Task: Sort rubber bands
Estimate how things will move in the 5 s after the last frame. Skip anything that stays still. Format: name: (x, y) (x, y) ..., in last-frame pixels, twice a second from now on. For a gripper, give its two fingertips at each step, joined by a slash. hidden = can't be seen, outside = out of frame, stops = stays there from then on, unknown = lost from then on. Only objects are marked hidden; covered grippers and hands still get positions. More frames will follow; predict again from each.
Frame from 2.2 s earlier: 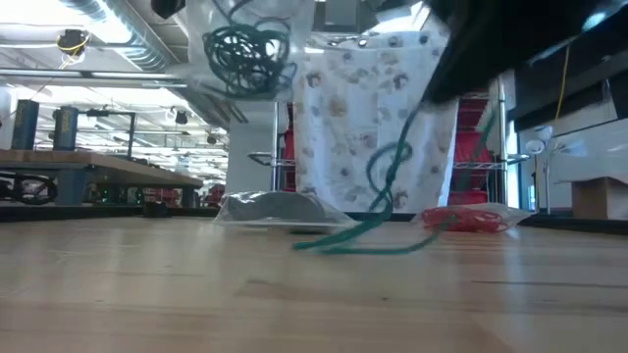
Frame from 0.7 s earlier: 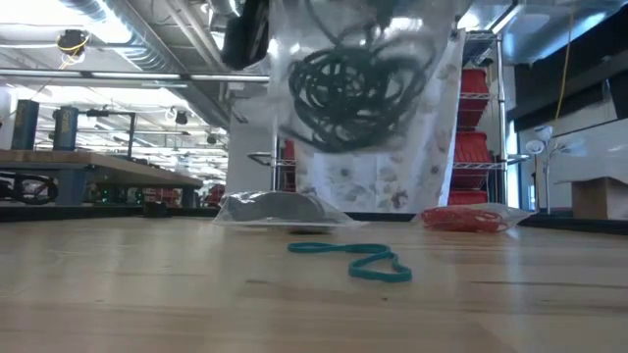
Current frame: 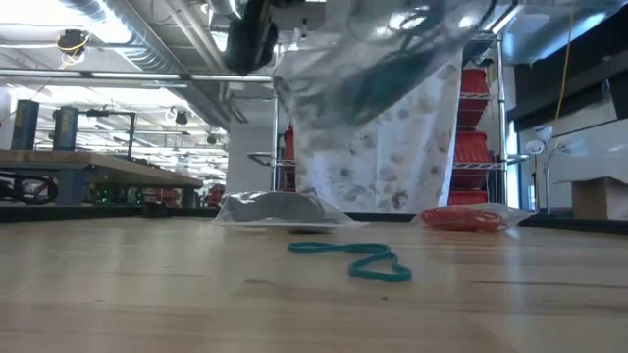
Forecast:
clear zip bag of green rubber bands: (371, 65) (374, 79) (378, 93) (299, 120) (194, 150) (197, 176) (200, 202) (201, 214) (201, 217) (196, 222) (192, 223)
green rubber band: (355, 261) (355, 261) (355, 261) (355, 261) (355, 261) (355, 261) (355, 261) (387, 240) (441, 206) (442, 201) (440, 201)
robot's left gripper: outside (391, 4)/(391, 4) (380, 24)/(380, 24) (323, 43)/(323, 43) (241, 90)/(241, 90) (238, 109)/(251, 93) (229, 72)/(244, 41) (233, 71)/(248, 40) (283, 83)/(304, 46) (269, 184)/(293, 168) (269, 241)/(291, 236)
robot's right gripper: (356, 21)/(356, 21) (382, 3)/(377, 22) outside/(450, 11) (543, 53)/(508, 71) (479, 92)/(458, 108) (446, 117)/(433, 129) (391, 229)/(388, 229) (381, 264)/(380, 262) (430, 160)/(430, 160) stops

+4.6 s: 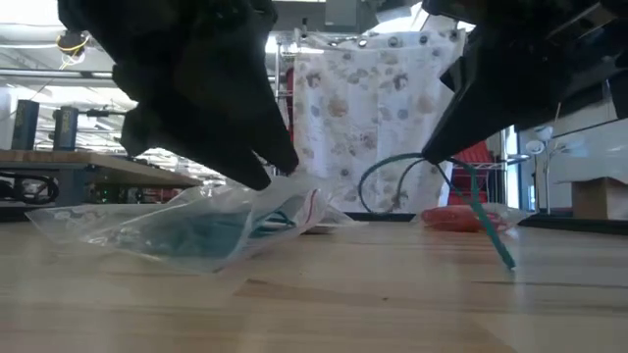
clear zip bag of green rubber bands: (194, 223) (191, 224) (206, 186) (227, 134) (235, 127) (243, 113) (240, 71) (245, 83) (164, 65) (109, 42) (113, 44)
green rubber band: (440, 201) (440, 201) (390, 111) (350, 24) hidden (280, 12) (280, 18) (309, 24) (222, 29) (130, 15) (137, 15)
robot's left gripper: (272, 184)/(296, 168) (271, 247)/(285, 244) (289, 169)/(289, 169) (282, 45)/(282, 45) (282, 39)/(282, 38) (283, 27)/(283, 26) outside outside outside outside outside
robot's right gripper: (428, 160)/(428, 160) (427, 159)/(427, 159) (368, 19)/(368, 19) outside outside outside (323, 55)/(323, 55) (282, 13)/(282, 14) outside outside outside

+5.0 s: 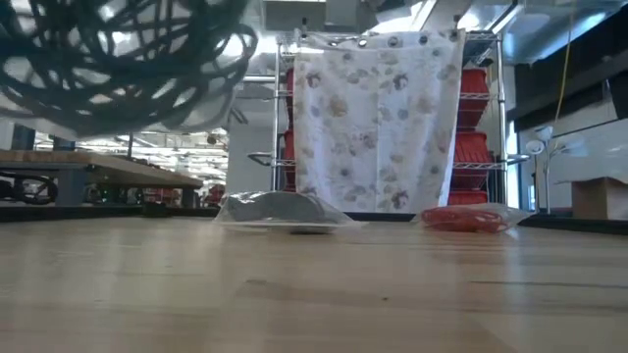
clear zip bag of green rubber bands: (113, 44) (219, 96) (281, 127) (276, 126) (271, 125) (269, 124) (267, 124) (272, 126) (277, 124) (308, 73) (338, 35)
green rubber band: (137, 15) (254, 72) (322, 105) (316, 103) (311, 103) (307, 106) (304, 109) (297, 110) (292, 105) (313, 47) (336, 8)
robot's left gripper: outside outside outside outside (347, 19)/outside outside (362, 37)/(377, 3) (351, 57)/(356, 46) (350, 37)/(350, 37) outside outside
robot's right gripper: outside outside (419, 42)/(419, 42) (396, 37)/(396, 37) (386, 30)/(386, 30) (384, 34)/(384, 34) (383, 35)/(383, 35) (382, 34)/(382, 34) (375, 15)/(375, 18) outside outside

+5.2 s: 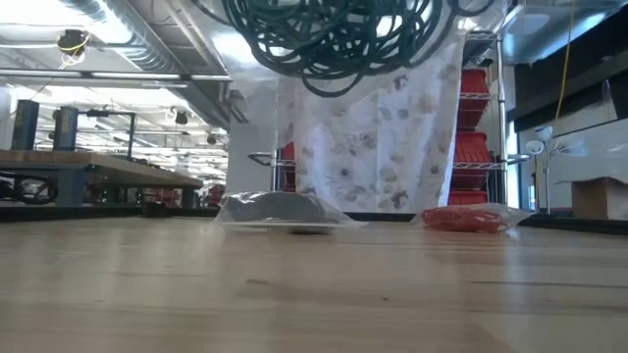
clear zip bag of green rubber bands: (343, 31) (348, 37) (351, 44) (343, 64) (337, 74) (337, 75) (332, 75) (321, 83) (303, 103) (340, 120) (418, 148)
green rubber band: (341, 5) (345, 7) (348, 10) (341, 23) (334, 32) (332, 33) (329, 34) (318, 48) (297, 82) (330, 103) (404, 132)
robot's left gripper: outside outside outside outside outside outside outside outside outside outside (434, 85)/(434, 85)
robot's right gripper: outside outside outside outside outside outside outside outside outside outside (469, 107)/(468, 107)

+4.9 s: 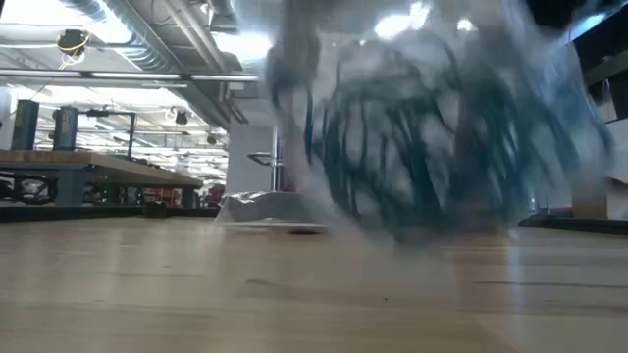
clear zip bag of green rubber bands: (427, 127) (393, 206) (379, 222) (371, 231) (371, 233) (368, 233) (359, 232) (351, 232) (338, 232) (326, 233) (326, 233)
green rubber band: (412, 103) (380, 213) (374, 226) (372, 231) (373, 232) (369, 232) (358, 232) (346, 232) (328, 232) (309, 233) (309, 233)
robot's left gripper: outside (385, 166)/(389, 163) (368, 149)/(379, 135) (333, 236)/(344, 236) (346, 152)/(358, 143) (344, 193)/(345, 193) (336, 228)/(336, 228) (340, 235)/(340, 235) (317, 248)/(317, 248) (331, 245)/(331, 245) (334, 243)/(334, 243)
robot's right gripper: (464, 80)/(463, 81) (455, 145)/(455, 145) (424, 146)/(423, 147) (402, 239)/(402, 239) (387, 175)/(387, 175) (365, 205)/(365, 205) (366, 236)/(366, 235) (359, 241)/(359, 241) (363, 245)/(362, 245) (356, 208)/(355, 208) (360, 226)/(360, 226)

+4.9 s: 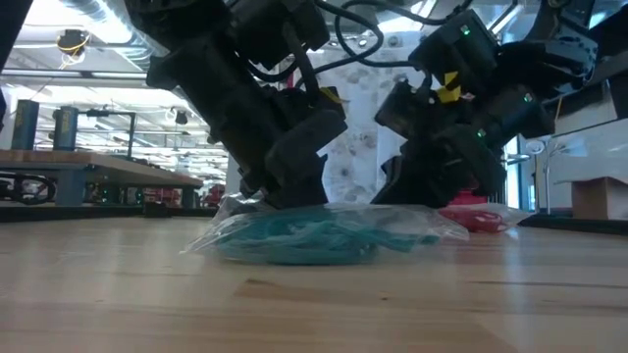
clear zip bag of green rubber bands: (326, 233) (327, 233) (323, 233) (319, 233) (319, 232) (324, 232) (329, 232) (324, 232) (309, 231) (297, 230) (287, 228)
green rubber band: (309, 233) (309, 233) (305, 233) (302, 233) (302, 233) (307, 233) (312, 233) (307, 233) (291, 232) (280, 230) (271, 229)
robot's left gripper: (333, 243)/(334, 243) (335, 242)/(335, 242) (324, 221)/(325, 221) (316, 231)/(316, 231) (300, 242)/(300, 242) (305, 230)/(305, 231) (323, 219)/(323, 219) (298, 248)/(298, 248) (280, 253)/(280, 253) (256, 239)/(256, 239) (232, 241)/(232, 241)
robot's right gripper: (360, 226)/(359, 226) (363, 240)/(362, 239) (369, 252)/(369, 252) (370, 253)/(369, 252) (370, 253)/(370, 253) (371, 255)/(371, 255) (371, 254)/(370, 254) (370, 254)/(370, 254) (379, 262)/(378, 261) (382, 264)/(381, 264) (386, 267)/(385, 266)

